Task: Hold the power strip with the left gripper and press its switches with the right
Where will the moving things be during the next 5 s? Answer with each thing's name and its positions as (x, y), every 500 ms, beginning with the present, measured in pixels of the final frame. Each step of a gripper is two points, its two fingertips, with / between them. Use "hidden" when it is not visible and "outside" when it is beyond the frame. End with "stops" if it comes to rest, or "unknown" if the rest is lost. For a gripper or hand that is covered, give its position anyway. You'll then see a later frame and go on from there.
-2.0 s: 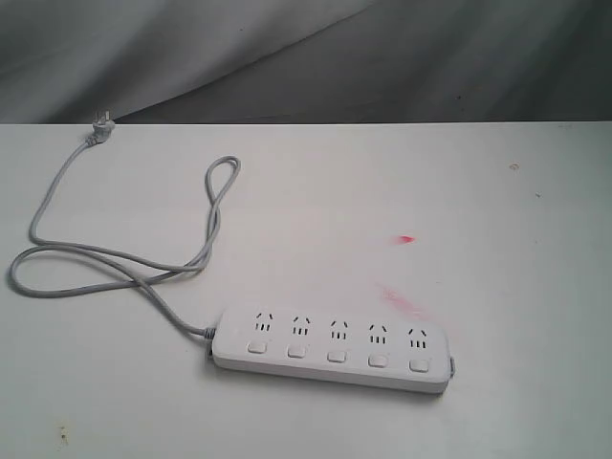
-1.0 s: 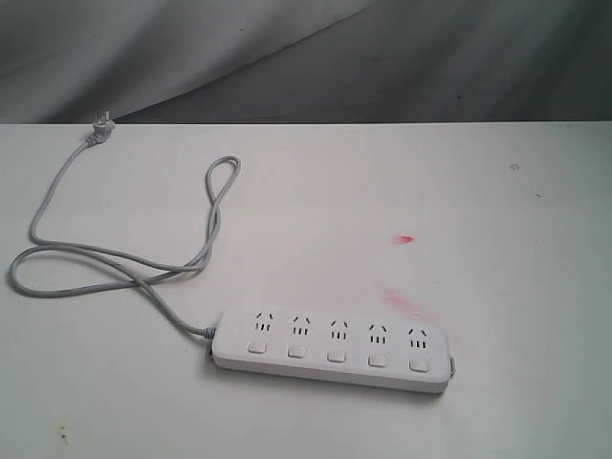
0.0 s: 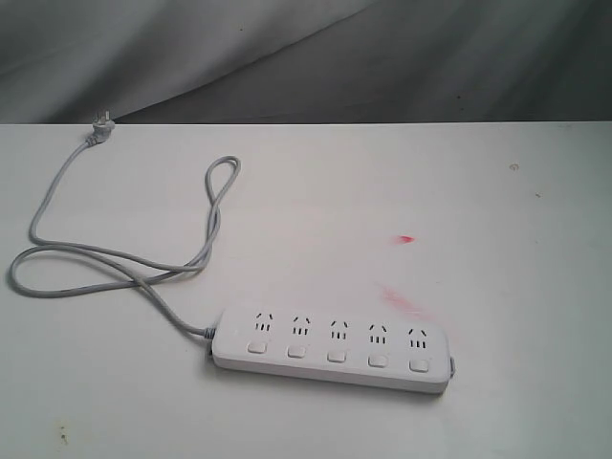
robot's left gripper: outside outside (121, 279)/(121, 279) (197, 318)/(197, 318) (212, 272)/(210, 343) (234, 284)/(222, 356) (240, 279)/(225, 362) (239, 301)/(224, 381) (241, 303)/(228, 382) (244, 303)/(236, 375) (244, 305)/(236, 372)

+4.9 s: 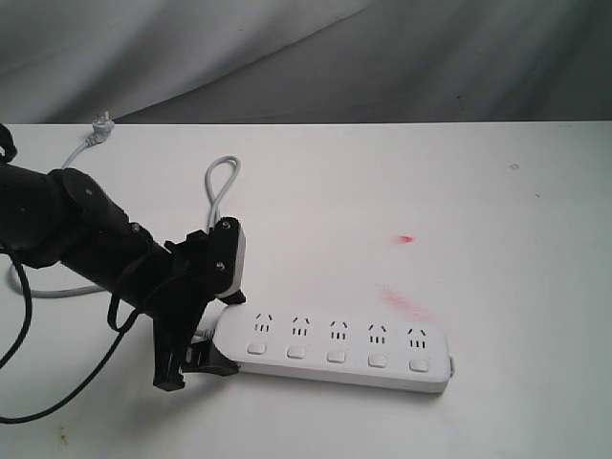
robot's right gripper: outside outside outside outside outside outside (399, 248)/(399, 248) (319, 274)/(319, 274) (293, 294)/(308, 267) (266, 304)/(285, 266) (245, 311)/(262, 271)

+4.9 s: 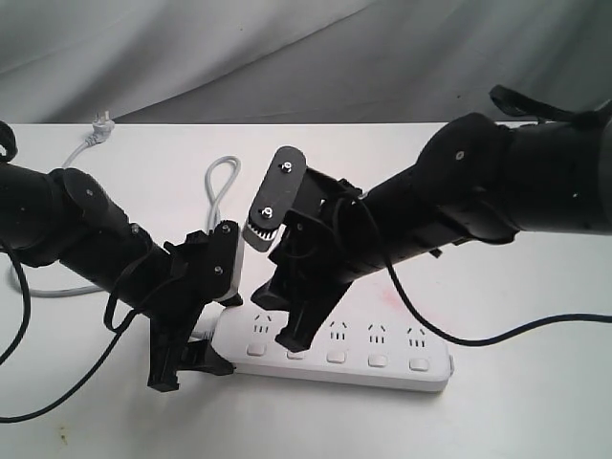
robot's right gripper: (255, 301)/(272, 261) (242, 328)/(257, 288) (247, 334)/(256, 291) (243, 331)/(254, 290) (246, 341)/(256, 300) (245, 345)/(256, 304) (244, 345)/(255, 304) (248, 345)/(260, 305) (253, 353)/(263, 312) (256, 351)/(265, 310) (257, 350)/(264, 308)

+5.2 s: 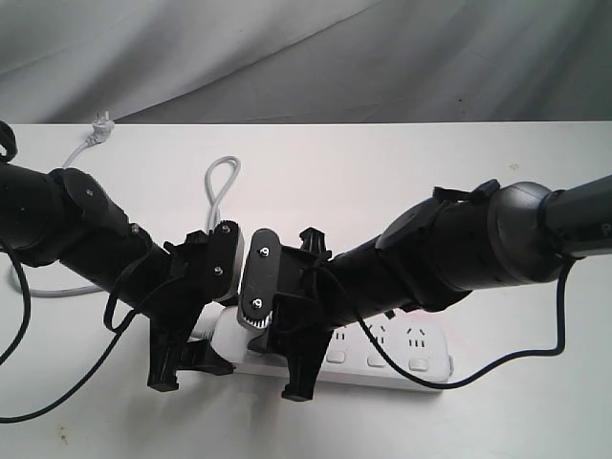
robot's right gripper: (256, 351)/(263, 309) (253, 347)/(262, 305) (280, 317)/(290, 274) (281, 332)/(291, 289) (282, 342)/(291, 299) (283, 354)/(292, 311) (286, 357)/(295, 314) (282, 349)/(291, 306) (287, 329)/(297, 287) (287, 329)/(297, 287) (286, 343)/(295, 301)

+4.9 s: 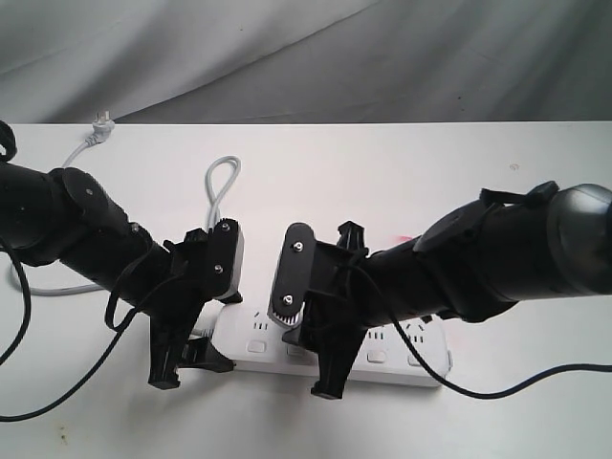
robot's right gripper: (286, 339)/(295, 297) (286, 343)/(295, 301) (282, 351)/(292, 310) (288, 347)/(299, 307) (293, 314)/(306, 273) (321, 325)/(335, 283) (327, 342)/(340, 301) (328, 351)/(339, 309) (323, 357)/(334, 315) (327, 360)/(338, 319) (329, 339)/(340, 297)

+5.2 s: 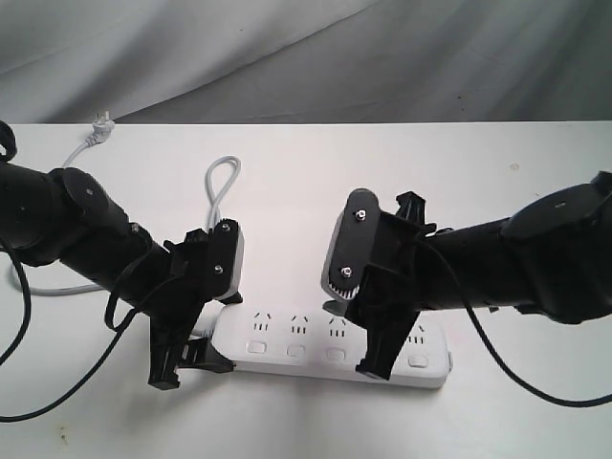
robot's right gripper: (328, 309)/(342, 265) (363, 335)/(377, 293) (364, 360)/(377, 318) (367, 349)/(381, 308) (367, 355)/(381, 314) (366, 367)/(381, 327) (377, 318)/(394, 277) (412, 349)/(429, 307) (411, 361)/(427, 320) (413, 351)/(430, 310) (413, 359)/(430, 319)

